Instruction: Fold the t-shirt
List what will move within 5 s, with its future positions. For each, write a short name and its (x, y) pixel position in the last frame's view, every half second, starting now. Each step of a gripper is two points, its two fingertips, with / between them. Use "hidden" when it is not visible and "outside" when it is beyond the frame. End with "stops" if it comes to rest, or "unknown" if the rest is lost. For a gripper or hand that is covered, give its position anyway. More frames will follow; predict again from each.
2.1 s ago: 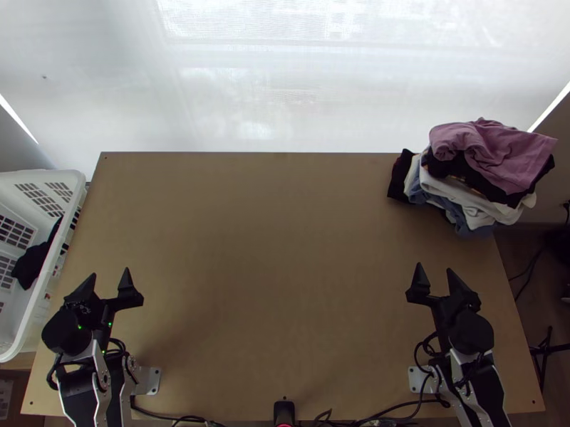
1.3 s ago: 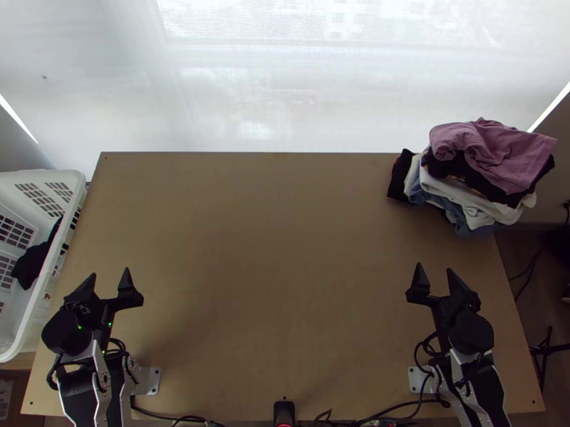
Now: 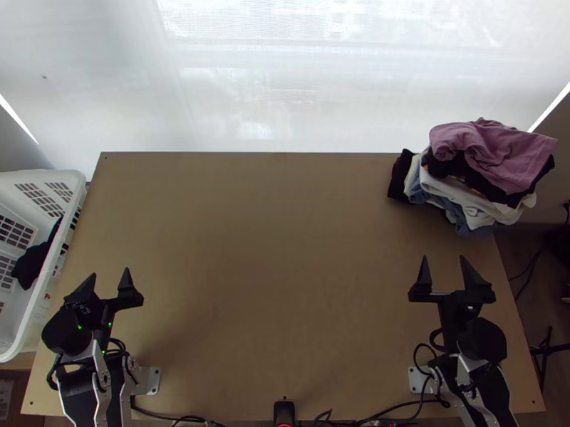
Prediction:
black t-shirt: (35, 258) (35, 258) (35, 258) (35, 258) (35, 258) (35, 258) (35, 258) (35, 255) (29, 236) (24, 210) (42, 193)
robot's left gripper: (96, 274)/(131, 269) (94, 278)/(129, 273) (64, 258)/(98, 244) (8, 235)/(38, 213) outside/(20, 230) (9, 257)/(32, 240) (24, 257)/(45, 241) (41, 253)/(43, 252) (9, 230)/(10, 230) outside outside
robot's right gripper: (421, 255)/(461, 254) (427, 238)/(470, 236) (428, 218)/(471, 214) (431, 213)/(475, 206) (430, 213)/(473, 206) (431, 230)/(473, 222) (438, 246)/(479, 242) (439, 251)/(480, 249) (438, 248)/(478, 246) (433, 238)/(474, 235) (434, 225)/(476, 219)

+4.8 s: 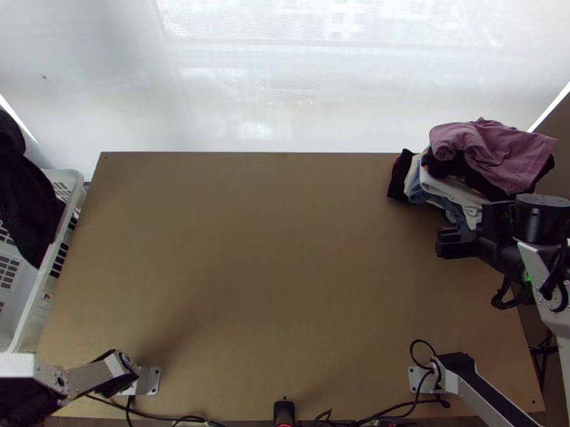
black t-shirt: (24, 196) (69, 189) (171, 241) (218, 259) (233, 272) stops
robot's left gripper: outside (71, 140)/(72, 140) (212, 205)/(212, 206) (297, 252)/(298, 253) (289, 225)/(312, 245) (164, 185)/(195, 192) (81, 226)/(116, 220) (77, 271)/(112, 261) (81, 287)/(116, 277) (86, 297)/(120, 286) (87, 294)/(120, 283)
robot's right gripper: (433, 229)/(476, 223) (437, 224)/(480, 218) (453, 227)/(498, 226) (467, 229)/(513, 232) (461, 228)/(507, 229) (392, 216)/(430, 200) (290, 251)/(315, 223) (217, 267)/(236, 238) (174, 274)/(191, 244) (162, 276)/(174, 250) (170, 261)/(171, 259)

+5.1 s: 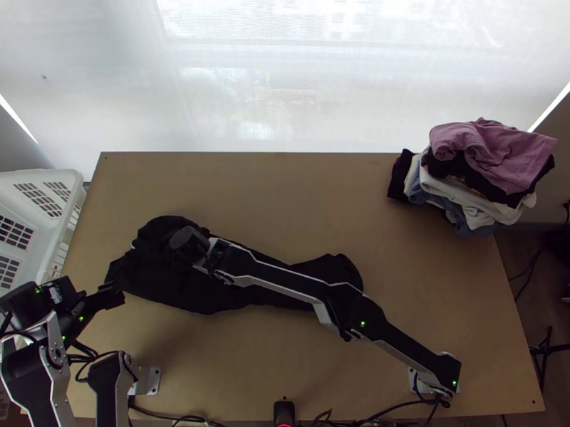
black t-shirt: (230, 272) (230, 272) (230, 272) (230, 272) (230, 272) (231, 270) (238, 261) (245, 251) (266, 226) (283, 219) (294, 222)
robot's left gripper: (86, 293)/(120, 282) (86, 286)/(119, 276) (89, 277)/(121, 268) (92, 287)/(124, 277) (94, 289)/(125, 278) (96, 287)/(127, 277) (98, 286)/(129, 276) (100, 278)/(130, 270) (116, 259)/(145, 255) (154, 253)/(181, 257) (171, 258)/(197, 270)
robot's right gripper: (170, 257)/(171, 256) (179, 218)/(179, 218) (204, 193)/(205, 192) (176, 258)/(187, 237) (172, 279)/(182, 255) (175, 263)/(175, 261) (177, 237)/(177, 237) (224, 165)/(224, 165) (309, 114)/(309, 114) (395, 119)/(395, 119) (423, 135)/(423, 135)

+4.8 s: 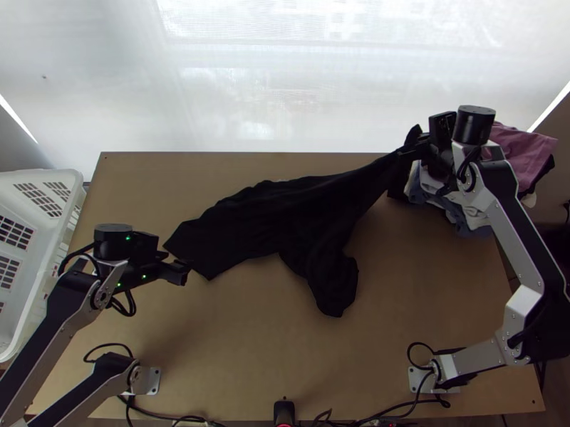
black t-shirt: (294, 222) (294, 222) (294, 222) (295, 222) (294, 217) (291, 207) (254, 179) (211, 165) (207, 163) (249, 154) (267, 166)
robot's left gripper: (168, 255)/(194, 264) (179, 261)/(204, 276) (189, 265)/(212, 281) (204, 273)/(209, 277) (205, 264)/(205, 264) (161, 188)/(161, 188) (65, 106)/(65, 106) outside (10, 22)/(10, 22) (97, 10)/(97, 10) (180, 67)/(203, 68)
robot's right gripper: (418, 133)/(419, 133) (419, 135)/(419, 135) (416, 135)/(416, 135) (418, 136)/(418, 136) (420, 137)/(420, 137) (415, 122)/(415, 122) (407, 79)/(408, 78) (369, 59)/(369, 58) (367, 88)/(367, 87) (410, 70)/(410, 70) (423, 134)/(423, 134)

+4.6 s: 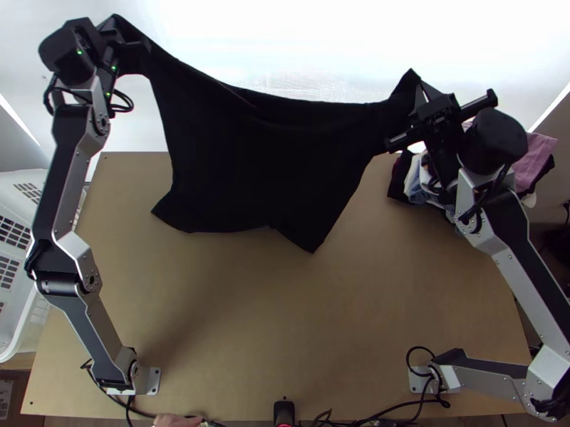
black t-shirt: (259, 152) (269, 169) (279, 186) (285, 197) (288, 197) (288, 197) (288, 197) (296, 187) (303, 169) (306, 143) (288, 164)
robot's left gripper: (119, 15)/(119, 15) (191, 78)/(218, 80) (264, 189)/(281, 206) (292, 244)/(305, 266) (302, 249)/(316, 272) (304, 241)/(317, 263) (303, 244)/(304, 245) (288, 219)/(288, 219) (219, 153)/(219, 153) (119, 95)/(119, 95) outside
robot's right gripper: (417, 78)/(417, 78) (423, 144)/(423, 144) (418, 162)/(419, 162) (420, 160)/(420, 160) (427, 163)/(428, 163) (429, 166)/(429, 166) (429, 166)/(429, 166) (432, 153)/(432, 153) (454, 117)/(454, 117) (507, 76)/(507, 76) outside

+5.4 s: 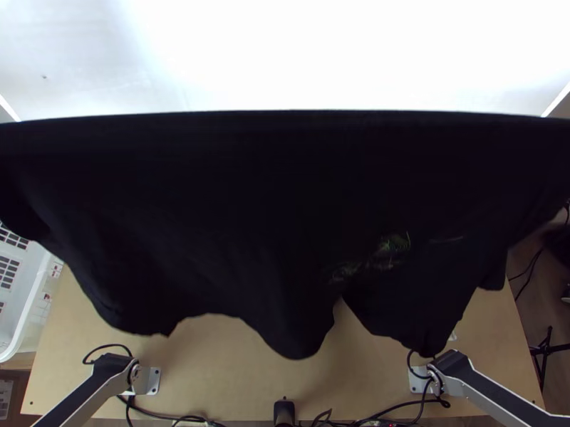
black t-shirt: (281, 221) (273, 247) (265, 250) (262, 241) (262, 239) (262, 240) (262, 241) (262, 250) (263, 257) stops
robot's left gripper: outside (84, 147)/(84, 147) (139, 154)/(139, 154) (157, 143)/(157, 143) (166, 142)/(166, 142) (169, 146)/(169, 146) (165, 160)/(165, 160) (164, 180)/(164, 180) (168, 203)/(168, 203) (178, 224)/(178, 224) (176, 234)/(176, 234)
robot's right gripper: outside (501, 125)/(501, 125) (396, 125)/(396, 125) (370, 121)/(370, 121) (354, 117)/(354, 117) (349, 119)/(349, 119) (349, 139)/(350, 139) (349, 165)/(349, 165) (349, 191)/(349, 191) (347, 211)/(347, 211) (349, 220)/(349, 220)

